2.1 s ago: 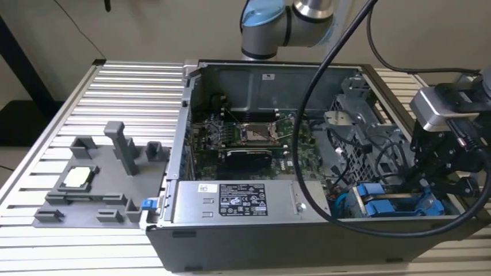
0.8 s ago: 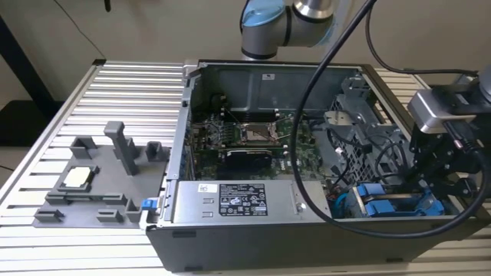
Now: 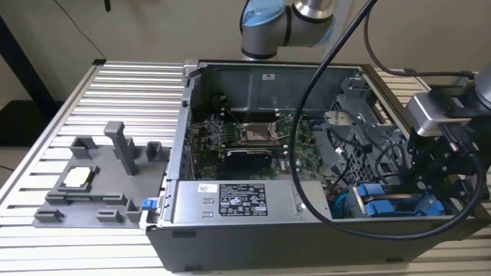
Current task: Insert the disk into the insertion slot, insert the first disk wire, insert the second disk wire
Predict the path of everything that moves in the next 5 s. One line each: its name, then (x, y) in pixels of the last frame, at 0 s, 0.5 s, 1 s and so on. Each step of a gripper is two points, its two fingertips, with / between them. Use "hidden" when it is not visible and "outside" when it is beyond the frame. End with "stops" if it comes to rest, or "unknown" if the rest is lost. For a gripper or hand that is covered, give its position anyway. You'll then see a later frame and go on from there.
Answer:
gripper: (407, 180)/(409, 186) (408, 175)/(413, 186) (413, 167)/(420, 181) (417, 163)/(425, 176) (421, 160)/(429, 174) (421, 160)/(429, 173) (417, 154)/(425, 168) (411, 146)/(418, 158) (405, 139)/(412, 151) (398, 139)/(405, 151) (385, 139)/(391, 151)

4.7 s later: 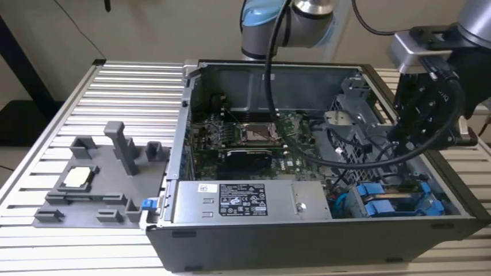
gripper: (393, 139)/(400, 151) (380, 139)/(386, 151) (370, 138)/(375, 150) (366, 135)/(371, 147) (368, 138)/(374, 150) (366, 139)/(372, 150) (363, 141)/(369, 151) (363, 142)/(369, 152) (363, 142)/(369, 153) (364, 145)/(368, 151) (365, 146)/(367, 149)

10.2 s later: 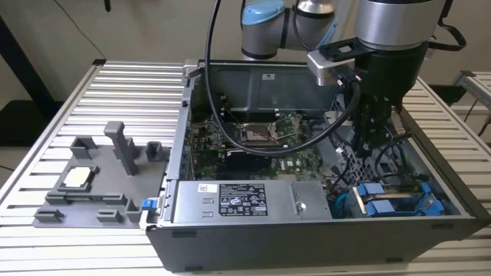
black disk wire with white tag: (344, 142) (344, 142) (345, 143) (348, 145) (352, 147) (356, 148) stops
gripper: (359, 148)/(363, 154) (360, 150)/(362, 153) (360, 151)/(362, 153) (364, 155)/(366, 157) (371, 162)/(373, 165) (378, 169)/(381, 173) (386, 176)/(389, 179) (389, 177)/(391, 181) (384, 169)/(386, 173) stops

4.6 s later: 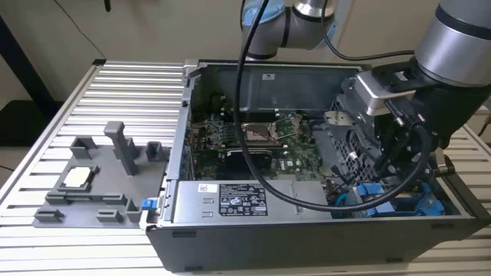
black disk wire with white tag: (358, 147) (359, 147) (359, 147) (360, 148) (362, 149) (363, 150) (364, 150) stops
gripper: (382, 168)/(384, 172) (381, 169)/(383, 172) (384, 169)/(386, 172) (389, 173)/(392, 176) (392, 174)/(394, 177) (392, 173)/(394, 177) (392, 175)/(394, 178) (393, 176)/(395, 180) stops

